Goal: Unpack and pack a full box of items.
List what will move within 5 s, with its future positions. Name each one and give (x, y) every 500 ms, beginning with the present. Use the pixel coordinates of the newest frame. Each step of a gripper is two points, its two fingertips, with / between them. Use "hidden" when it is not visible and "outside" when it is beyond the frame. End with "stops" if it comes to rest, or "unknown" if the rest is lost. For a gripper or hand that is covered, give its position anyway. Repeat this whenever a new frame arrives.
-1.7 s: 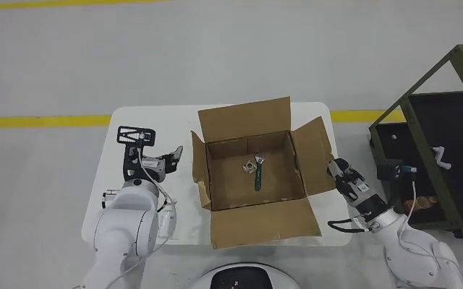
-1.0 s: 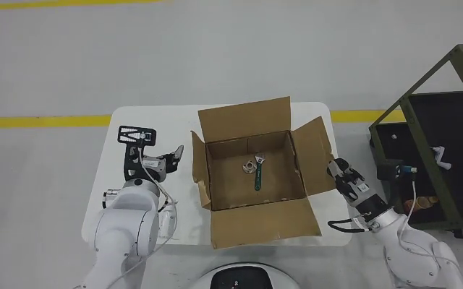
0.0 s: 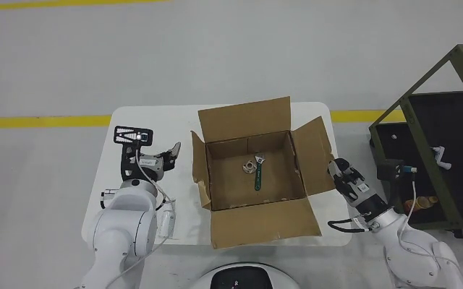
robot's left gripper: (129, 141)/(182, 146) (153, 135)/(159, 135) (137, 134)/(171, 137) (125, 137)/(180, 141) stops
robot's right gripper: (325, 163)/(331, 161) (317, 172)/(345, 163) (307, 164)/(327, 156) (308, 157)/(308, 157) (284, 157)/(285, 157) (281, 157)/(281, 157) (271, 159)/(271, 159) (270, 158)/(270, 158) (262, 168)/(263, 168) (257, 172)/(257, 172) (249, 177)/(265, 173)

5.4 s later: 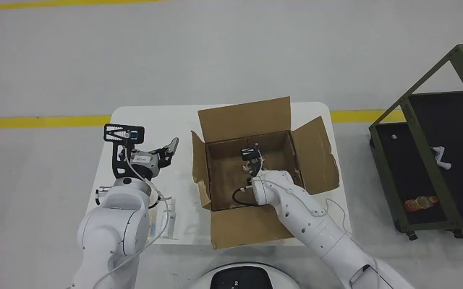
robot's right gripper: (249, 179)/(265, 176) (248, 182)/(264, 178) (249, 184)/(264, 180) (252, 185)/(263, 182) (255, 178)/(257, 178) (258, 174)/(258, 174) (269, 181)/(269, 181) (267, 193)/(267, 193) (270, 189)/(270, 189) (269, 201)/(269, 201) (274, 168)/(274, 168)

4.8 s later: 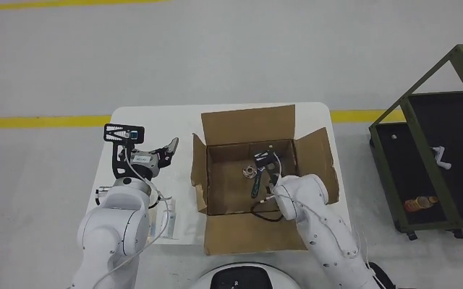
robot's right gripper: (274, 185)/(274, 184) (264, 170)/(265, 169) (264, 172)/(265, 172) (264, 177)/(264, 177) (261, 179)/(267, 178) (250, 186)/(278, 181) (253, 185)/(272, 183) (249, 187)/(268, 186) stops

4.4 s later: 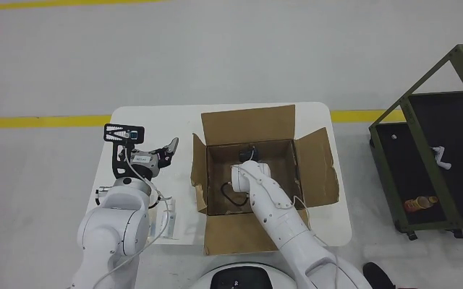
robot's right gripper: (248, 187)/(265, 186) (247, 188)/(265, 187) (248, 188)/(265, 187) (254, 186)/(258, 186) (251, 184)/(256, 183) (253, 193)/(257, 192) (252, 186)/(266, 184) (247, 188)/(266, 186) (249, 188)/(264, 186) (249, 189)/(263, 187) (254, 188)/(257, 187)

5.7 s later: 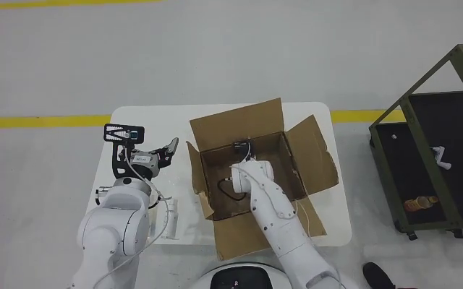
green-handled adjustable wrench: hidden (253, 167) (255, 164) (265, 159) (282, 154) (287, 156) (298, 154) (328, 150) (352, 153) (368, 174) (369, 207)
robot's right gripper: (250, 177)/(253, 177) (254, 162)/(257, 162) (254, 163)/(257, 162) (260, 155)/(264, 155) (280, 156)/(284, 156) (283, 159)/(287, 159) (292, 155)/(296, 154) (321, 156)/(325, 155) (344, 158)/(349, 158) (364, 178)/(368, 179) (362, 216)/(366, 217)

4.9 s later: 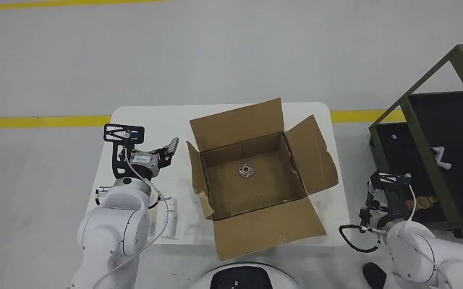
green-handled adjustable wrench: (370, 203) (364, 224) (363, 224) (347, 227) (335, 227) (327, 224) (323, 225) (323, 225) (323, 225) (323, 225) hidden
robot's right gripper: (364, 208)/(368, 209) (360, 229)/(364, 230) (359, 229)/(363, 229) (346, 230)/(350, 230) (334, 231)/(338, 231) (325, 227)/(332, 226) (322, 224)/(343, 224) (378, 187)/(378, 187) (348, 149)/(349, 149) (290, 171)/(290, 171) (288, 172)/(289, 172)

